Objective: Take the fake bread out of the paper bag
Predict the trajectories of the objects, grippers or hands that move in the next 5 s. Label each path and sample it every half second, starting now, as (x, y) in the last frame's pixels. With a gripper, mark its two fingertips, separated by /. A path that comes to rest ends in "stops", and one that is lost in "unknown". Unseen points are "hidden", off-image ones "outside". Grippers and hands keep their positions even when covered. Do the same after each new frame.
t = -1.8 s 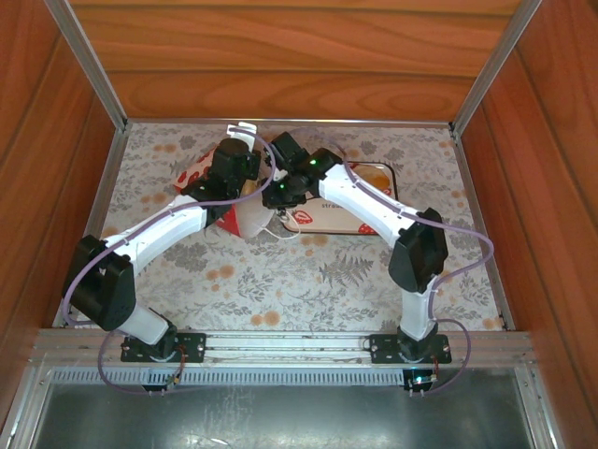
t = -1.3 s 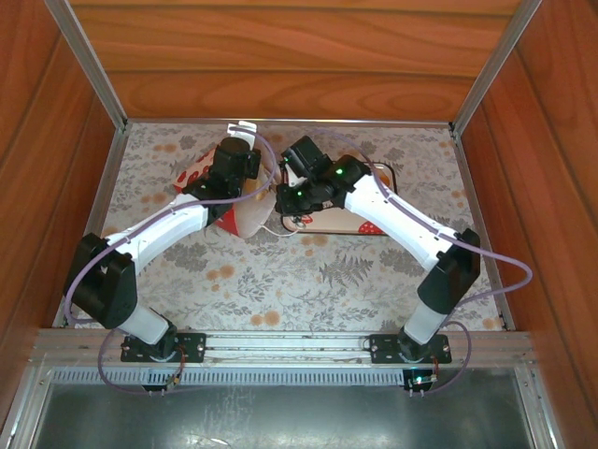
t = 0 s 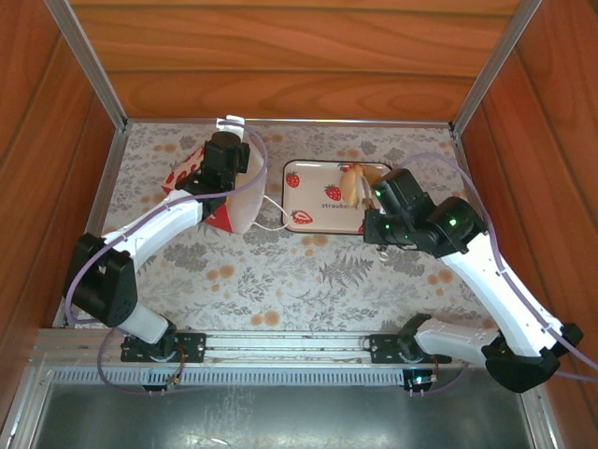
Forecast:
croissant: (352, 185) (387, 199) (392, 201) hidden hidden hidden (370, 213) stops
white-tipped metal tongs: (371, 212) (394, 227) (394, 226) (389, 223) (377, 222) (364, 222) (352, 221) (344, 217) (343, 218) (347, 222) (352, 220)
robot's right gripper: (365, 226)/(374, 227) (389, 235)/(398, 236) (392, 236)/(401, 237) (391, 231)/(400, 231) (385, 230)/(394, 229) (358, 240)/(368, 238) (348, 242)/(361, 239) (345, 237)/(353, 236) (334, 241)/(342, 240) (340, 244)/(348, 244) (348, 242)/(355, 242)

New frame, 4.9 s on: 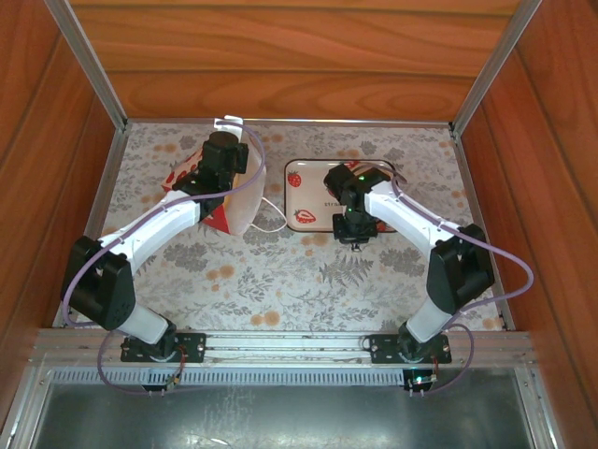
white-tipped metal tongs: (353, 222) (348, 216) (342, 210) (287, 205) (262, 206) (253, 206) (248, 205) (247, 203) (251, 203) (257, 204) (263, 204)
robot's left gripper: (228, 137)/(229, 138) (228, 138)/(228, 138) (230, 141)/(231, 141) (231, 141)/(232, 141) (232, 142)/(233, 142) (235, 145)/(236, 145) (236, 145)/(237, 145) (237, 146)/(237, 146) (236, 148)/(237, 148) (233, 146)/(233, 146) (229, 145)/(230, 145)
robot's right gripper: (347, 243)/(354, 242) (349, 242)/(357, 241) (333, 226)/(340, 227) (282, 217)/(289, 217) (256, 216)/(267, 218) (248, 216)/(260, 219) (242, 217)/(255, 220) (242, 215)/(255, 218) (248, 215)/(255, 216) (256, 210)/(263, 211) (261, 215)/(268, 216)

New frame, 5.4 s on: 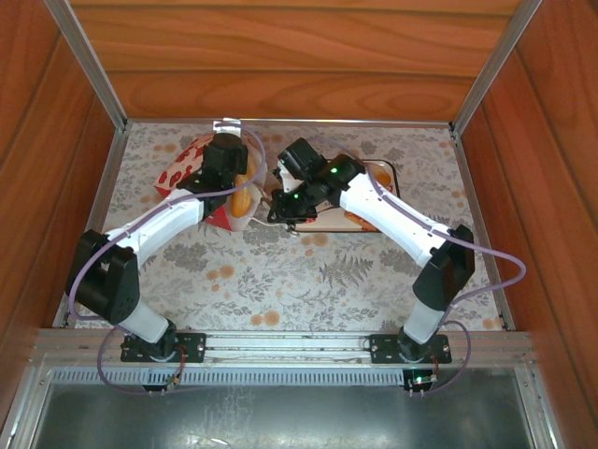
long baguette loaf: (243, 185) (264, 180) (294, 171) (327, 162) (330, 173) (332, 183) (335, 194) stops
white-tipped metal tongs: (273, 206) (291, 210) (319, 205) (348, 196) stops
robot's right gripper: (270, 219)/(277, 220) (290, 224)/(297, 224) (314, 222)/(322, 222) (345, 211)/(353, 212) (346, 215)/(354, 213) (345, 216)/(353, 214) (350, 214)/(358, 211) (346, 214)/(356, 211) (342, 210)/(354, 207) (346, 210)/(355, 208) (349, 211)/(356, 209)

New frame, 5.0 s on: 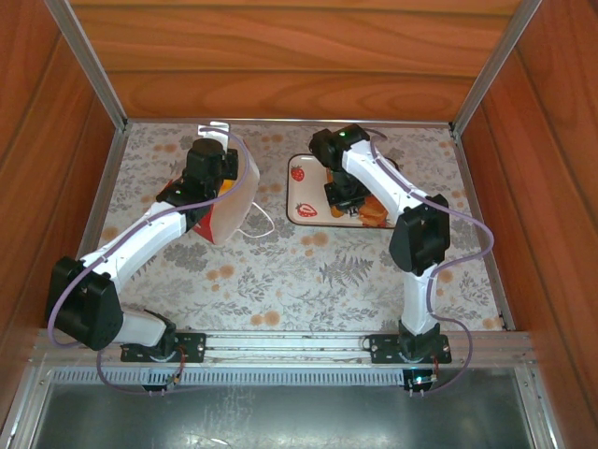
white-tipped metal tongs: (345, 194) (347, 192) (343, 194) (341, 190) (322, 188) (279, 201) (263, 207) (258, 214) (251, 218) (239, 211) (238, 212)
robot's left gripper: (222, 144)/(222, 144) (222, 144)/(223, 144) (224, 144)/(224, 144) (224, 144)/(225, 144) (229, 145)/(229, 145) (237, 145)/(238, 145) (242, 156)/(242, 157) (242, 167)/(242, 167) stops
robot's right gripper: (348, 211)/(356, 209) (351, 207)/(359, 205) (346, 211)/(357, 208) (345, 207)/(357, 204) (313, 197)/(322, 196) (268, 213)/(276, 212) (256, 219)/(268, 219) (253, 232)/(264, 232) (245, 226)/(256, 226) (233, 222)/(244, 224) (230, 218)/(241, 220)

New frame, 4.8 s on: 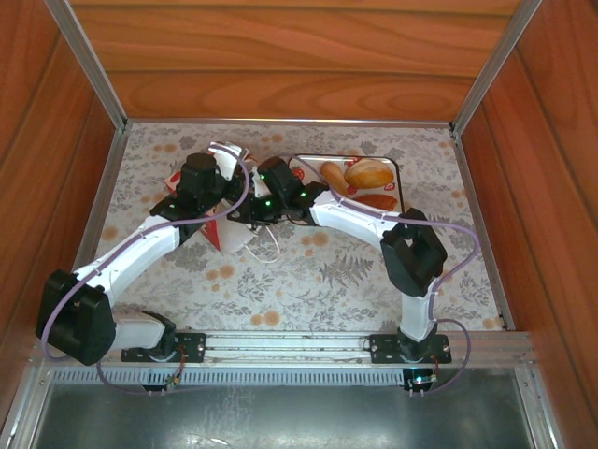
red and white paper bag: (220, 196) (220, 196) (219, 196) (219, 196) (219, 195) (217, 195) (216, 194) (214, 189) (205, 190) (199, 190) (197, 192)
pale flaky pastry: hidden hidden hidden hidden hidden hidden hidden (231, 177) (238, 174) (266, 174) (300, 184)
white-tipped metal tongs: (234, 209) (244, 216) (242, 212) (240, 207) (237, 203) (233, 201) (243, 203) (257, 208) (271, 212) (294, 212) (318, 211)
robot's left gripper: (240, 165)/(241, 165) (240, 165)/(241, 165) (240, 165)/(241, 165) (240, 165)/(241, 165) (240, 165)/(241, 165) (239, 165)/(240, 165) (236, 163)/(237, 163) (222, 150)/(222, 150) (215, 149)/(216, 149) (211, 149)/(212, 149) (204, 150)/(205, 150)
robot's right gripper: (228, 218)/(239, 220) (240, 223)/(249, 226) (233, 218)/(243, 221) (232, 213)/(242, 216) (233, 209)/(243, 212) (228, 206)/(238, 210) (236, 209)/(242, 211) (253, 217)/(259, 218) (266, 223)/(272, 224) (290, 222)/(296, 222) (318, 224)/(326, 224)

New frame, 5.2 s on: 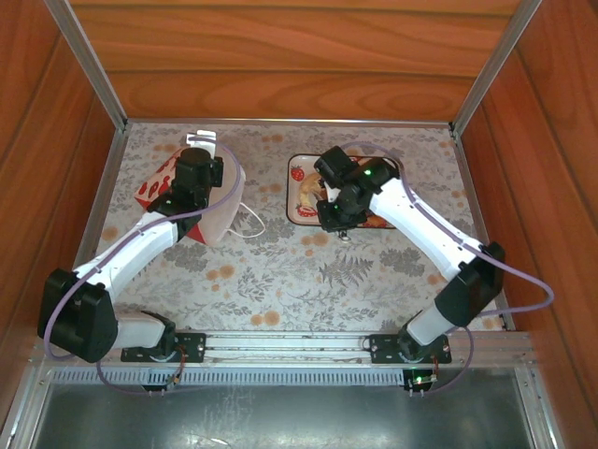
pale flaky pastry: (312, 191) (315, 194) (310, 198) (308, 198) (307, 198) (307, 198) (307, 198) (307, 195) (307, 193) (320, 178) (316, 174)
white-tipped metal tongs: (327, 211) (325, 206) (320, 209) (320, 205) (321, 208) (320, 210) (317, 209) (317, 209) (316, 208) (326, 188) (318, 186)
robot's right gripper: (327, 227)/(335, 226) (331, 219)/(338, 216) (327, 225)/(339, 219) (320, 217)/(336, 213) (316, 222)/(331, 224) (314, 217)/(327, 222) (312, 218)/(325, 223) (311, 219)/(324, 225) (310, 217)/(321, 221) (321, 201)/(332, 202) (319, 199)/(329, 198)

